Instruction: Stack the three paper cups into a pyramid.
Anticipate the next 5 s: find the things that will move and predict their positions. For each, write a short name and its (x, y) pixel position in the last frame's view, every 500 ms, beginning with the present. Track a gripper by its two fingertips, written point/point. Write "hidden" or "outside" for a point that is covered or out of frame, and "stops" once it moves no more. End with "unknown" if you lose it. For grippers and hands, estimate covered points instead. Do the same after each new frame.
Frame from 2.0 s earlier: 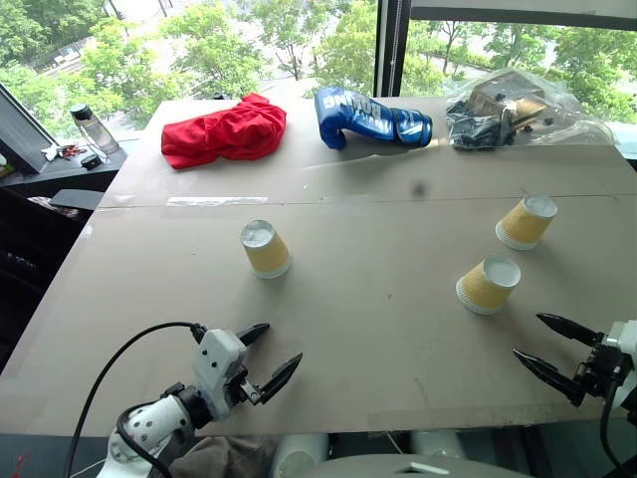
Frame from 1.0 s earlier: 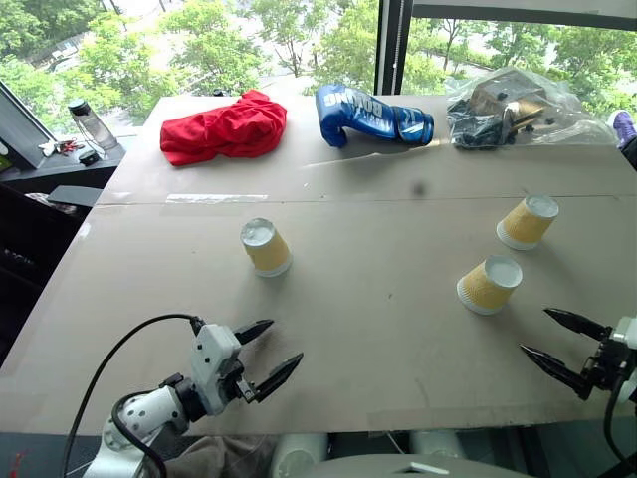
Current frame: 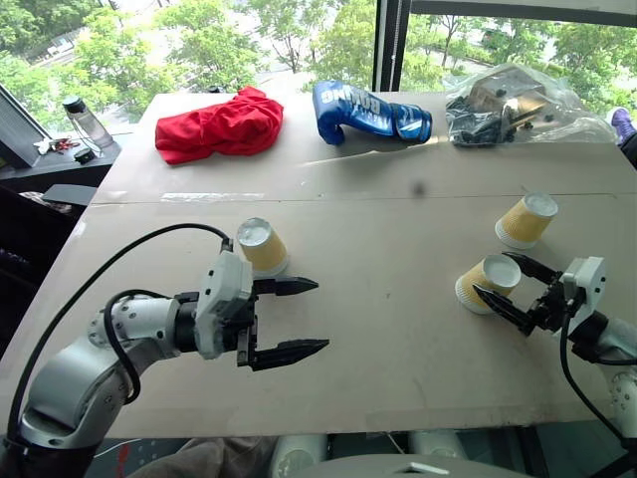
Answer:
yellow paper cup: (488, 285) (476, 277) (355, 230) (353, 236) stops
yellow paper cup: (525, 221) (525, 221) (525, 221) (525, 221) (525, 221) (525, 221) (526, 220) (527, 219) (480, 213) (401, 229) (394, 236)
left gripper: (318, 285)/(329, 342) (316, 279)/(329, 332) (263, 269)/(288, 309) (250, 259)/(279, 291) (279, 233)/(305, 271) (308, 219)/(332, 259) (326, 213)/(350, 255) (344, 206)/(367, 251) (329, 239)/(351, 281) (300, 254)/(330, 288) (296, 255)/(328, 289)
right gripper: (502, 253)/(472, 285) (492, 252)/(467, 275) (360, 207)/(340, 231) (356, 210)/(335, 243) (410, 206)/(383, 240) (462, 199)/(433, 221) (502, 198)/(475, 209) (542, 196)/(517, 196) (495, 188)/(467, 195) (405, 200)/(381, 218) (398, 206)/(375, 226)

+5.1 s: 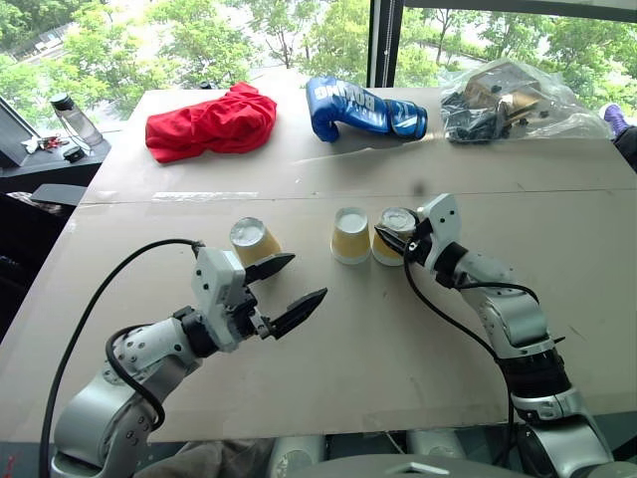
yellow paper cup: (261, 247) (261, 247) (261, 247) (261, 247) (261, 246) (261, 243) (261, 242) (282, 221) (360, 165) (388, 188) (386, 196)
left gripper: (296, 255)/(327, 289) (294, 260)/(326, 292) (282, 256)/(322, 284) (257, 251)/(302, 273) (228, 237)/(274, 247) (232, 231)/(276, 240) (238, 225)/(280, 232) (263, 206)/(298, 211) (357, 144)/(379, 163) (389, 168)/(407, 189) (388, 177)/(405, 198)
right gripper: (397, 207)/(374, 227) (411, 201)/(377, 226) (429, 212)/(399, 243) (445, 236)/(422, 273) (460, 243)/(445, 294) (460, 253)/(448, 307) (460, 251)/(449, 307) (466, 242)/(453, 297) (491, 222)/(472, 272) stops

